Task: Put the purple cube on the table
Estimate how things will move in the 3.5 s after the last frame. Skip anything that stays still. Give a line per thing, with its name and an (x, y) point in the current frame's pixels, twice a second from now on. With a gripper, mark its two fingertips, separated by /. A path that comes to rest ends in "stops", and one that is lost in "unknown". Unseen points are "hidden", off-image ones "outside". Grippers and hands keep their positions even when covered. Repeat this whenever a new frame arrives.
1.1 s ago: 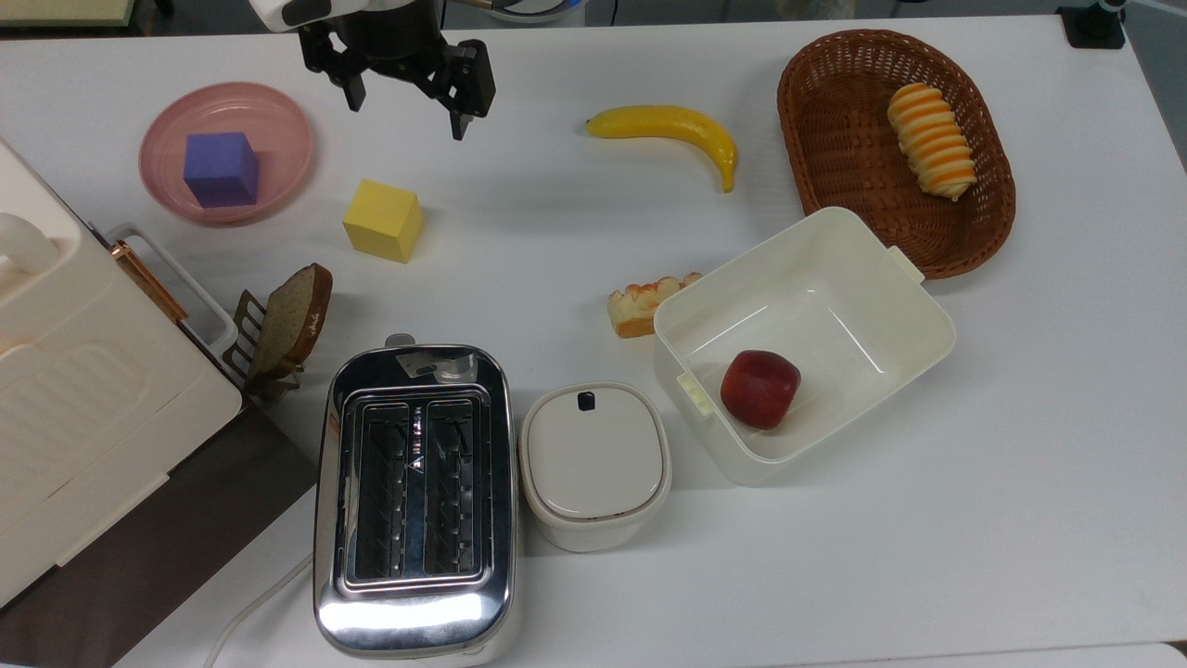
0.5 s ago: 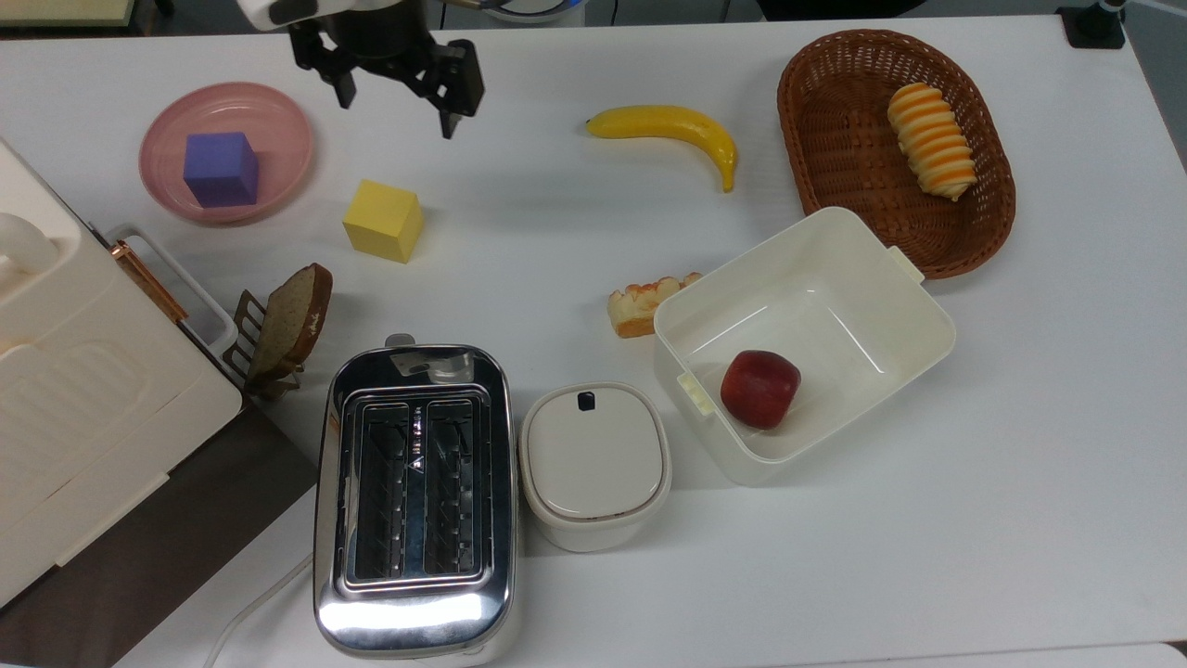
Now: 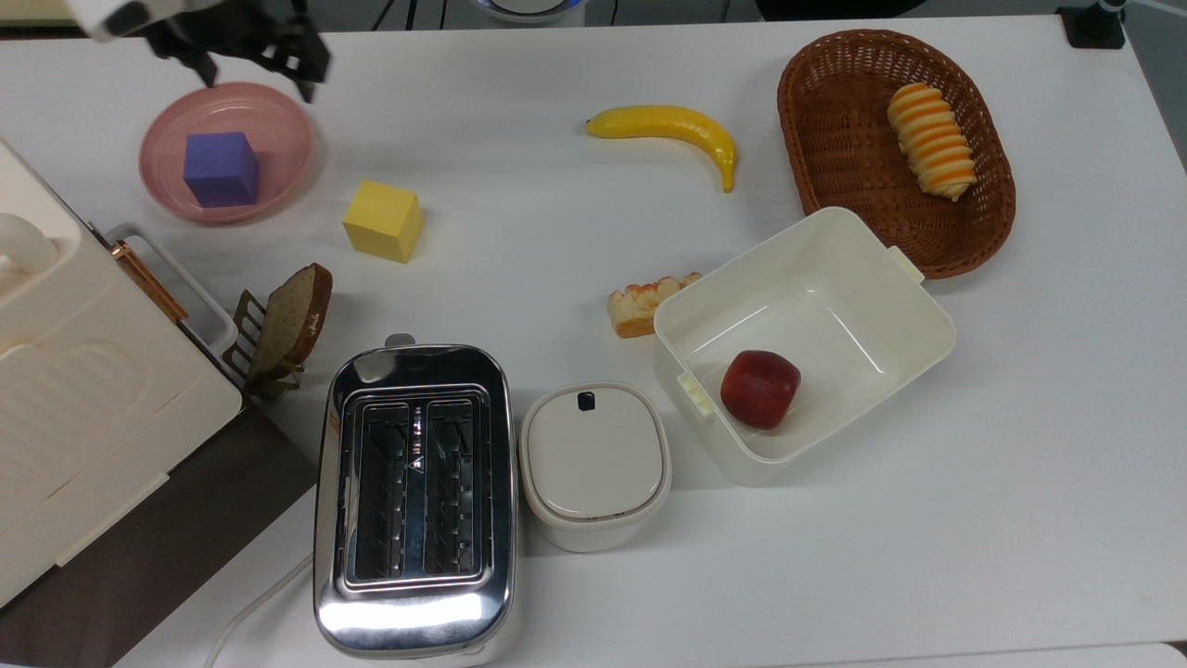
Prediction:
purple cube: (221, 169) (221, 169) (218, 165) (246, 162) (365, 180) (457, 206) (501, 228) (501, 228)
gripper: (219, 81)/(311, 96) (166, 127)/(250, 137) (183, 176)/(261, 180) (193, 140)/(246, 137) (336, 184)/(390, 181) (432, 200)/(500, 200) (438, 203)/(521, 209) (425, 160)/(517, 176)

